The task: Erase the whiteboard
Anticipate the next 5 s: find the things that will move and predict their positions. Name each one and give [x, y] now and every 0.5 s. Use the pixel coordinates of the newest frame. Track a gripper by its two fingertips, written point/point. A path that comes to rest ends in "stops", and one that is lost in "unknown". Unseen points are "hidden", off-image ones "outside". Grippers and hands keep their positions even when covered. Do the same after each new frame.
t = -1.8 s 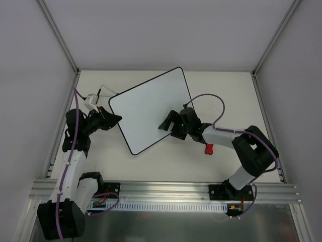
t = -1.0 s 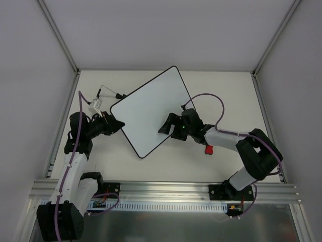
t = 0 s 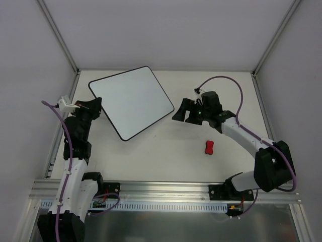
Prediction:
black-framed whiteboard: [131, 101] [131, 101] [132, 103] [132, 102] [132, 103] [131, 104] [131, 107] [132, 108] [133, 108] stops
robot's left gripper: [98, 98]/[99, 97] [98, 98]/[98, 97] [100, 101]/[100, 101] [101, 103]/[102, 102] [101, 104]/[102, 104] [101, 108]/[101, 108] [102, 116]/[109, 110] [104, 120]/[112, 111] [106, 120]/[111, 110] [112, 122]/[114, 113] [114, 119]/[114, 115]
robot's right gripper: [173, 118]/[185, 120] [159, 117]/[169, 123] [154, 114]/[160, 123] [153, 114]/[155, 122] [153, 114]/[154, 118] [154, 114]/[155, 117] [155, 112]/[155, 115] [155, 113]/[155, 115] [155, 111]/[155, 112] [154, 108]/[154, 110] [153, 109]/[153, 110]

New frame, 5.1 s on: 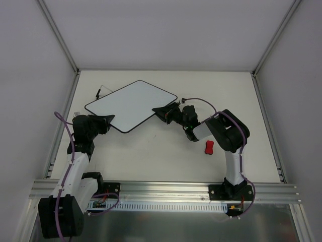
black-framed whiteboard: [130, 106] [128, 106] [123, 99] [109, 74] [104, 74] [99, 77] [96, 78] [94, 80] [95, 80] [98, 81] [101, 83]
robot's left gripper: [114, 117]/[114, 116] [113, 114]/[113, 113] [109, 106]/[109, 106] [99, 88]/[100, 88] [95, 85]/[95, 85] [90, 84]/[91, 83] [88, 84]/[89, 84] [88, 91]/[88, 91] [89, 94]/[89, 94] [94, 100]/[94, 99] [101, 108]/[101, 108]
robot's right gripper: [153, 109]/[153, 110] [149, 110]/[150, 119] [154, 123]/[156, 133] [161, 128]/[165, 132] [170, 119]/[181, 116] [171, 122]/[182, 119] [171, 122]/[182, 120] [171, 123]/[181, 121] [171, 124]/[181, 122] stops

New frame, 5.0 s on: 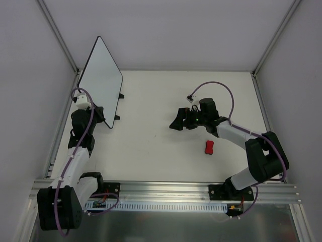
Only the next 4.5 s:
black-framed whiteboard: [101, 83] [101, 82] [99, 82] [95, 85] [92, 88] [90, 91] stops
robot's left gripper: [101, 108]/[101, 108] [100, 108]/[100, 108] [98, 108]/[99, 107] [95, 111]/[97, 110] [93, 125]/[101, 121] [92, 130]/[103, 126] [89, 131]/[103, 125] [86, 130]/[103, 123] [71, 112]/[92, 106] [55, 110]/[81, 109]
robot's right gripper: [170, 126]/[181, 124] [170, 126]/[180, 124] [170, 126]/[181, 124] [171, 125]/[181, 124] [171, 125]/[182, 124] [171, 124]/[182, 123] [172, 124]/[182, 123] [173, 122]/[183, 121] [206, 86]/[226, 85] [254, 87]/[284, 88]

